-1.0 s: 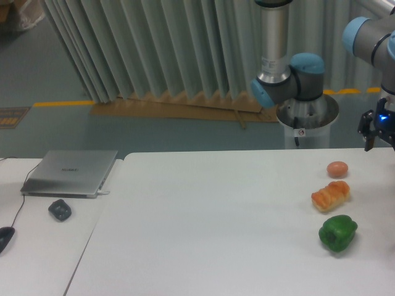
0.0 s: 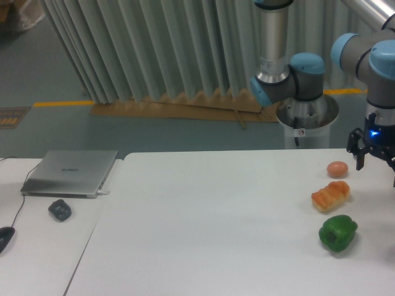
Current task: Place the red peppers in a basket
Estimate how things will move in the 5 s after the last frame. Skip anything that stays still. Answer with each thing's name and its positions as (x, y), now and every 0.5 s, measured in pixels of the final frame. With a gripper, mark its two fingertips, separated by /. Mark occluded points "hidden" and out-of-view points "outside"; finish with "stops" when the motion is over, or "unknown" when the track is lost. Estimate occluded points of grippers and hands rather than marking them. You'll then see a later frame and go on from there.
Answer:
robot gripper: (359, 170)/(394, 186) (359, 171)/(394, 186) (360, 174)/(394, 186) (365, 179)/(394, 189) (387, 194)/(394, 202) (389, 215)/(394, 222) (392, 228)/(394, 234) (392, 234)/(394, 241) (392, 238)/(394, 245) stops

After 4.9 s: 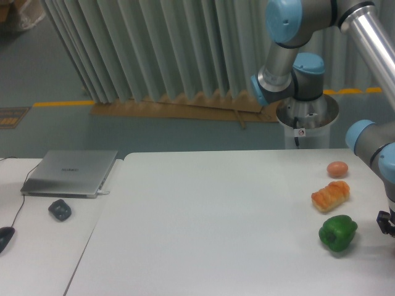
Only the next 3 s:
robot gripper: (394, 244)/(394, 250) (390, 228)/(394, 234) (391, 201)/(394, 207) outside outside outside outside

